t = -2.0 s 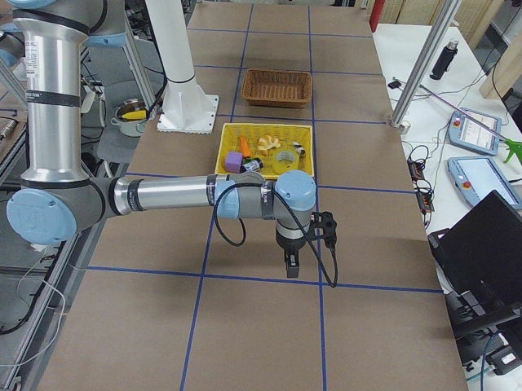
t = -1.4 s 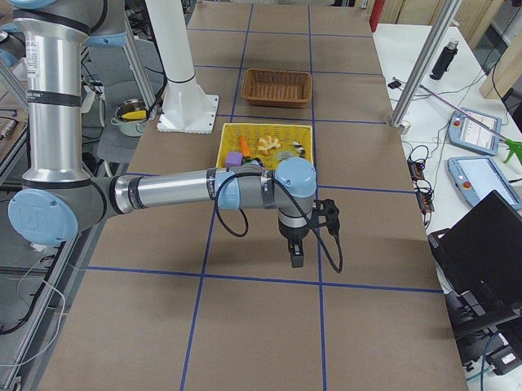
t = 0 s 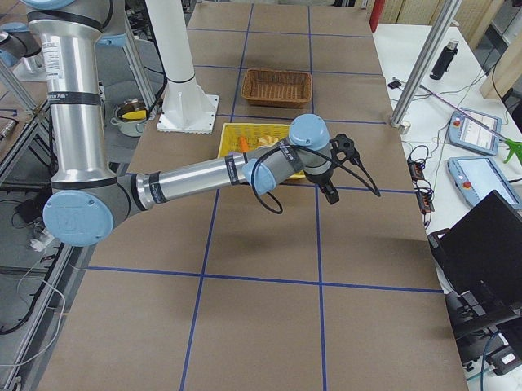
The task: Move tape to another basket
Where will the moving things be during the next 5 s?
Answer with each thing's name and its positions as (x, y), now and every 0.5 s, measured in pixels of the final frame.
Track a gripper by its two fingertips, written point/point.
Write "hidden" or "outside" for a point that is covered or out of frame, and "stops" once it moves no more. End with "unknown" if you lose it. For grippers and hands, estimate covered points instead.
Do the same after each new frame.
yellow tape roll: hidden hidden (285, 161) (285, 161) (285, 161) (289, 155) (302, 138) (313, 121) (314, 102) (312, 88) (308, 78)
robot's left gripper: outside outside outside outside outside outside outside outside (318, 13)/(314, 11) (315, 28)/(310, 24) (308, 50)/(302, 46)
robot's right gripper: (317, 177)/(331, 201) (310, 146)/(320, 165) (296, 149)/(304, 162) (285, 159)/(292, 170) (283, 163)/(289, 171) (290, 165)/(292, 168) (307, 152)/(309, 155) (317, 127)/(319, 131) (317, 106)/(319, 109) (314, 93)/(316, 97) (307, 82)/(309, 85)

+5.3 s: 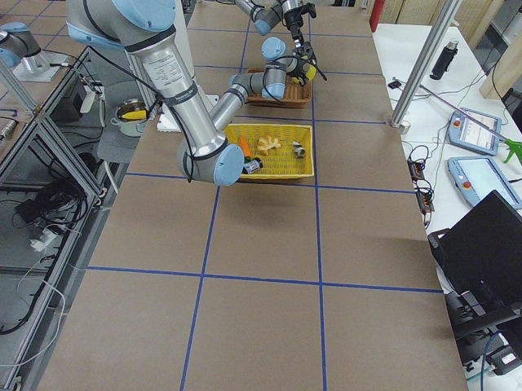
yellow tape roll: (305, 72) (304, 70) (303, 69) (302, 68) (300, 68) (299, 68) (295, 71) (290, 79) (286, 85) (284, 86) (282, 88)
robot's left gripper: (305, 56)/(300, 51) (303, 58)/(299, 53) (301, 62)/(297, 57) (301, 66)/(299, 63) (301, 66)/(300, 62) (299, 68)/(299, 64) (298, 71)/(301, 68) (292, 77)/(295, 75) (282, 88)/(284, 86) (281, 85)/(283, 83) (291, 68)/(291, 66)
robot's right gripper: (305, 76)/(307, 80) (303, 74)/(305, 78) (303, 72)/(304, 76) (299, 70)/(302, 77) (299, 66)/(306, 83) (324, 94)/(332, 112) (337, 142)/(349, 159) (328, 192)/(342, 212) (323, 203)/(337, 224) stops

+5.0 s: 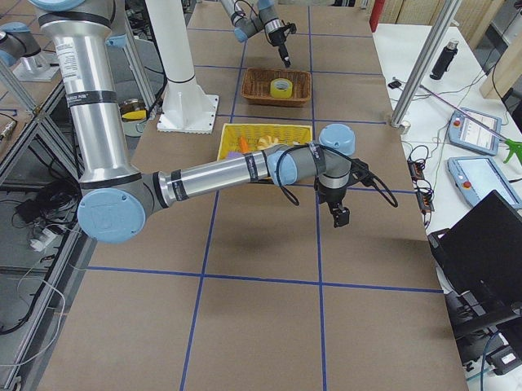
robot's left gripper: (292, 65)/(292, 64) (309, 28)/(308, 31) outside/(306, 3) outside stops
robot's right gripper: (322, 204)/(336, 226) (311, 220)/(324, 243) (305, 234)/(315, 260) (300, 243)/(307, 271) (297, 248)/(303, 276) (297, 249)/(302, 277) (296, 252)/(301, 280) stops

